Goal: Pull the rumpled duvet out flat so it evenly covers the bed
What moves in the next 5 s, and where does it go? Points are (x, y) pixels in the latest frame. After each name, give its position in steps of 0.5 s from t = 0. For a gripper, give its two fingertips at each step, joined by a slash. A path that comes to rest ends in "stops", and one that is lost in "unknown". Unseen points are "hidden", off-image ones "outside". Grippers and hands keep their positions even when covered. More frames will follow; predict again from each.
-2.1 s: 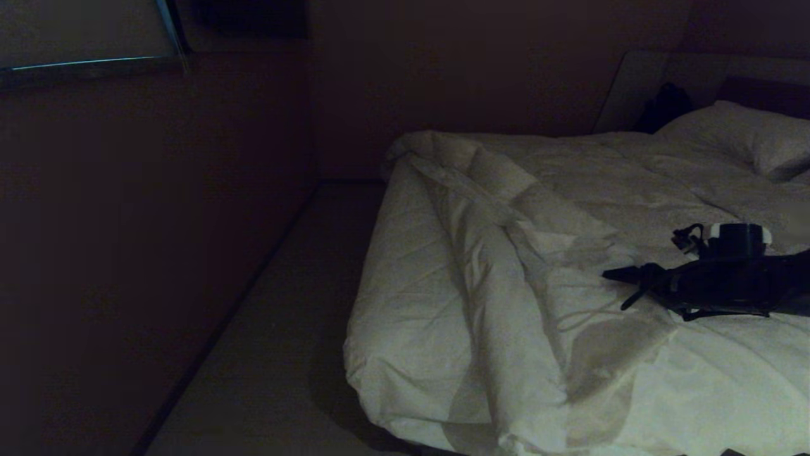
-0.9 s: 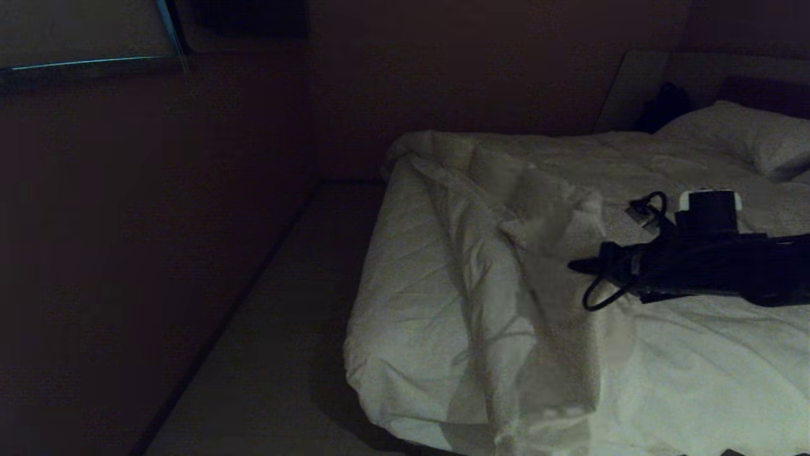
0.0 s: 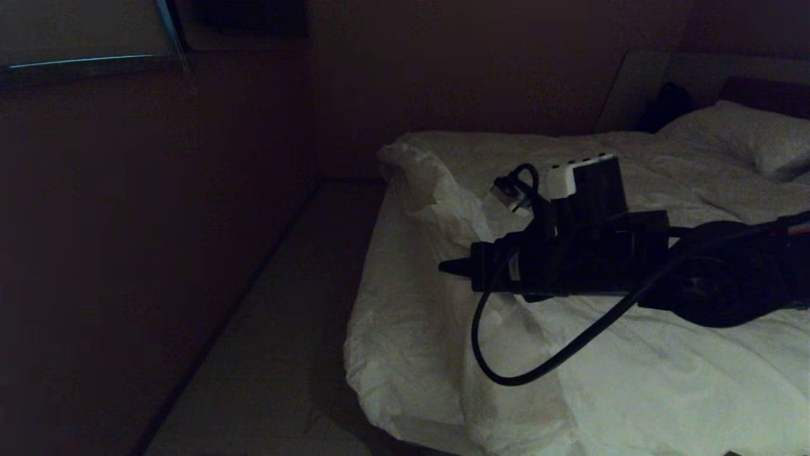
white duvet: (613, 284) (604, 286) (595, 289) (591, 291) (579, 298) (572, 301) stops
robot's right gripper: (431, 275)/(432, 275) (380, 310)/(380, 310) (350, 335)/(351, 335) (351, 332)/(362, 329) (344, 318)/(386, 310) (412, 281)/(457, 282) (468, 269)/(470, 269) (581, 214)/(581, 214) (789, 258)/(790, 258) outside outside

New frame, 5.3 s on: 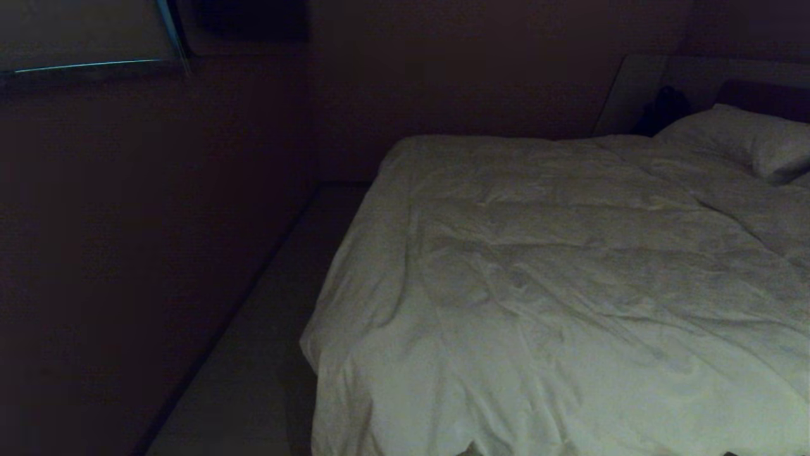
robot's left gripper: outside outside outside outside (135, 301)/(137, 301) (249, 288)/(250, 287) (272, 307)/(273, 307) (292, 304)/(306, 306) (305, 296)/(332, 302) (319, 296)/(351, 304) (339, 303)/(372, 314)

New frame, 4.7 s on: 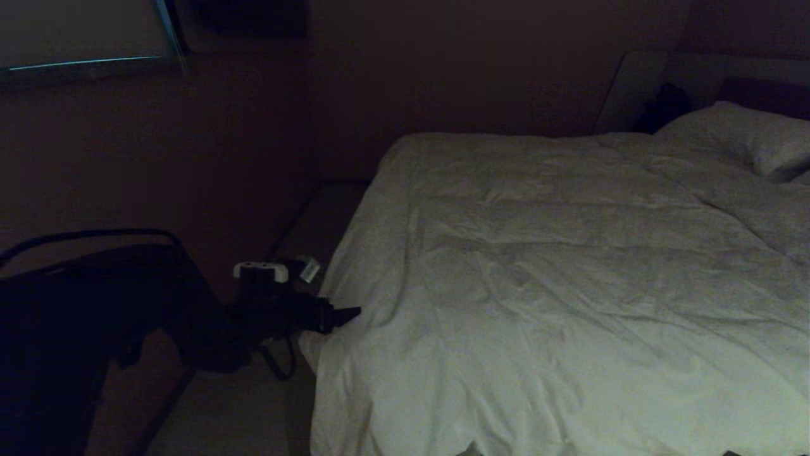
robot's left gripper: (330, 298)/(361, 307) (342, 306)/(374, 317) (344, 311)/(377, 324) (347, 314)/(375, 327) (361, 323)/(362, 324) (359, 321)/(360, 322) (316, 314)/(317, 314) (287, 303)/(288, 304) (313, 277)/(314, 277) (320, 281)/(321, 282) (261, 288)/(262, 288)

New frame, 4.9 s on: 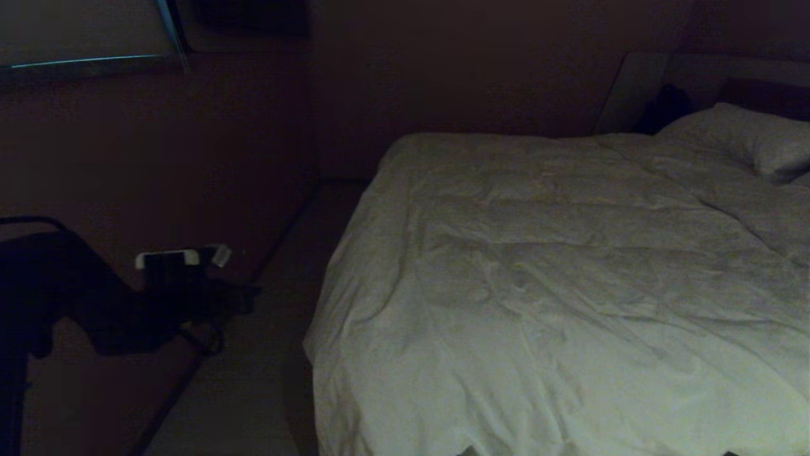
robot's left gripper: (268, 288)/(269, 288) (242, 287)/(243, 287) (251, 282)/(252, 282) (255, 289)/(256, 289) (257, 297)/(258, 297) (253, 273)/(254, 272) (253, 285)/(263, 275) (254, 294)/(282, 281) (278, 308)/(314, 302) (295, 311)/(332, 310) (305, 313)/(344, 316)

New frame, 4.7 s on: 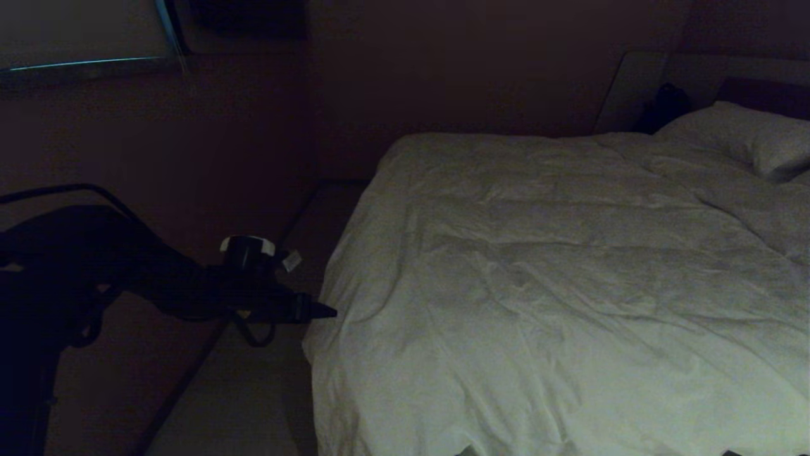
robot's left gripper: (300, 311)/(337, 311) (310, 314)/(349, 318) (320, 323)/(358, 331) (322, 327)/(359, 339) (330, 328)/(366, 342) (339, 330)/(360, 338) (350, 334)/(351, 334) (349, 331)/(350, 331) (342, 268)/(343, 268) (297, 220)/(299, 220) (295, 226)/(297, 226)

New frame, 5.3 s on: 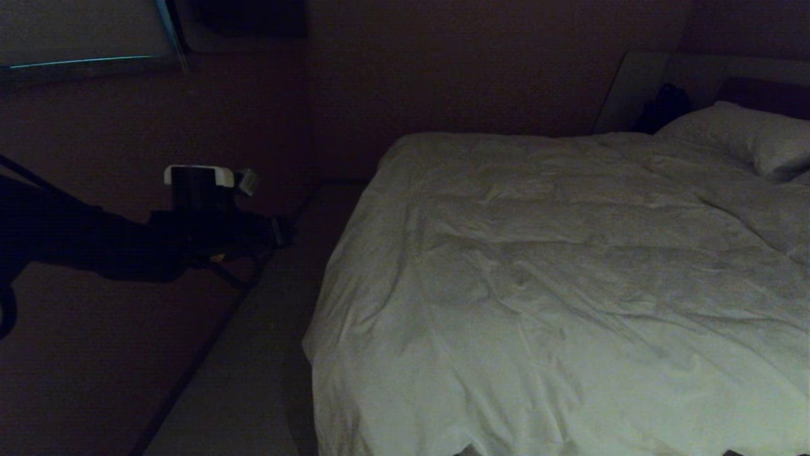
robot's left gripper: (297, 230)/(298, 230) (301, 238)/(303, 238) (318, 243)/(319, 243) (337, 263)/(338, 263) (336, 265)/(351, 264) (341, 253)/(367, 252) (348, 253)/(377, 254) (350, 277)/(380, 284) (359, 280)/(378, 285) (374, 274)/(375, 274) (370, 260)/(371, 260)

